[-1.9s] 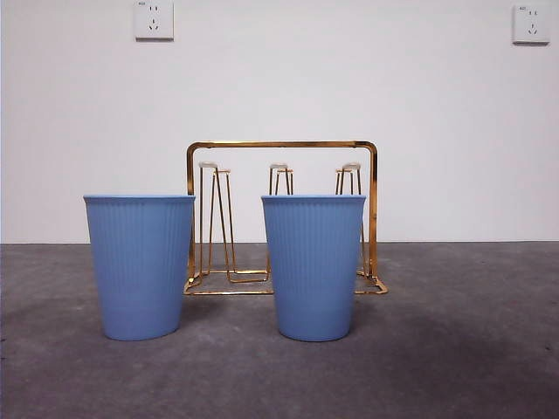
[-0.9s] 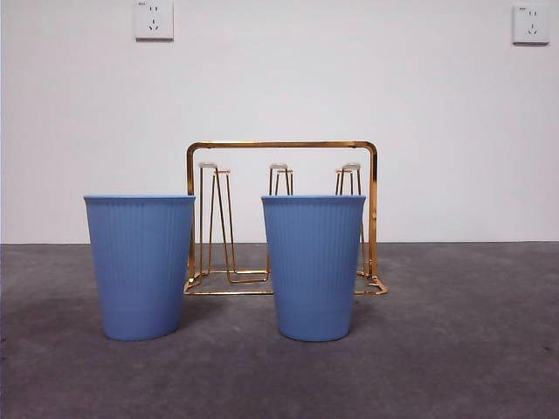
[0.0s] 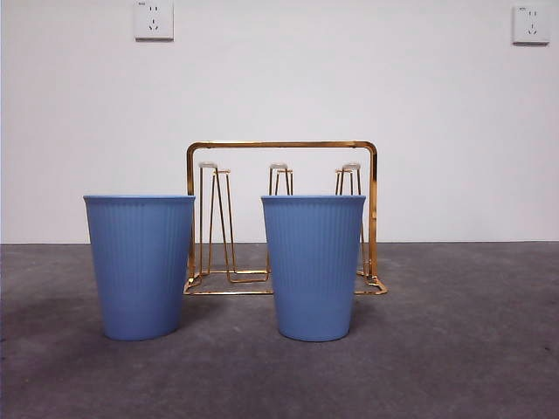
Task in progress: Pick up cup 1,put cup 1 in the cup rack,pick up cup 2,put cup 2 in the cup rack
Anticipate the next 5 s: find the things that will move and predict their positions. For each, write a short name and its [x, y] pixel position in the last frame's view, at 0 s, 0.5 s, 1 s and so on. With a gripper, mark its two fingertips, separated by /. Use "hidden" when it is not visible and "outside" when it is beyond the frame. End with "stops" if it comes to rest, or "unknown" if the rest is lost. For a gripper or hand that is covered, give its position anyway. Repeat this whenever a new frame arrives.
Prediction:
right gripper: outside [397, 48]/[475, 118] [347, 178]/[409, 208] [348, 221]/[374, 228] outside outside outside outside outside outside outside

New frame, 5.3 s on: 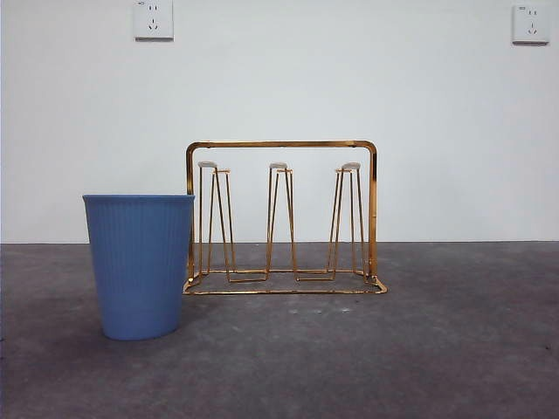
blue ribbed cup: hidden hidden hidden hidden [353, 14] [360, 35] [364, 76] [361, 107] [355, 130] [361, 171] [353, 201]
left gripper: outside outside outside outside outside [340, 17]/[390, 6] [341, 51]/[388, 44] [338, 88]/[383, 82] [332, 112]/[376, 107] [336, 152]/[382, 147] [329, 181]/[374, 179]

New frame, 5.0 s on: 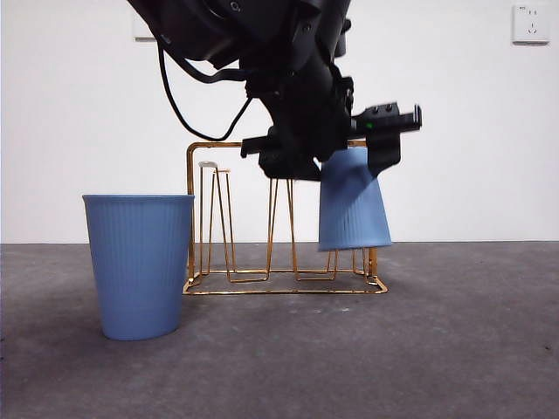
blue ribbed cup: [353, 201] [356, 208] [359, 211] [355, 211] [349, 210] stops
blue ribbed cup: [140, 265] [140, 265] [140, 265] [140, 265] [140, 265] [140, 265] [140, 265] [140, 265] [140, 265] [142, 264] [146, 255]
left gripper: [328, 181]/[374, 178] [330, 188]/[376, 184] [332, 191]/[378, 186] [332, 230]/[392, 222] [367, 217]/[442, 195] [428, 141]/[518, 94] outside outside outside outside outside
right gripper: outside outside outside outside outside outside [233, 17]/[295, 85] [190, 98]/[267, 149] [143, 163]/[228, 195] [160, 204]/[206, 220] [187, 224]/[199, 229]

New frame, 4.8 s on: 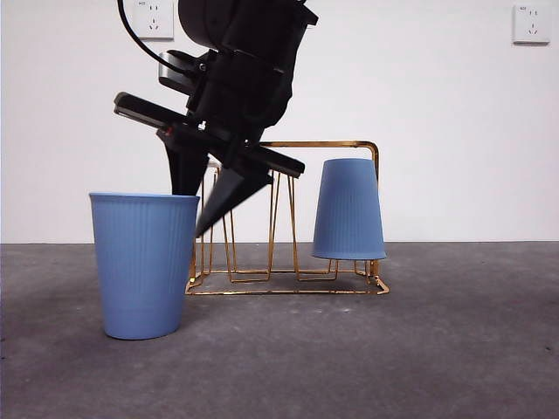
blue ribbed cup: [144, 264] [150, 242] hidden hidden hidden hidden hidden hidden hidden hidden hidden
right gripper: [181, 230]/[196, 237] [197, 212]/[205, 216] outside outside outside outside outside outside outside outside outside

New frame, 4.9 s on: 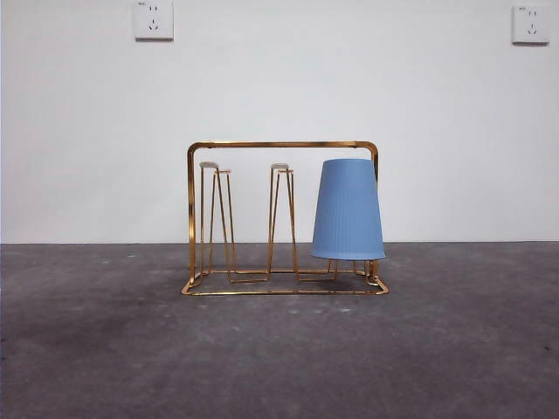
blue ribbed cup: hidden hidden [204, 41] [202, 66] [198, 102] [207, 134] [213, 171] [214, 201] [211, 208] stops
left gripper: outside outside outside [174, 33]/[233, 30] [169, 73]/[227, 70] [180, 105]/[235, 102] [188, 142]/[243, 141] [191, 172]/[245, 172] [178, 191]/[242, 188] [153, 173]/[232, 159] [105, 19]/[188, 0]

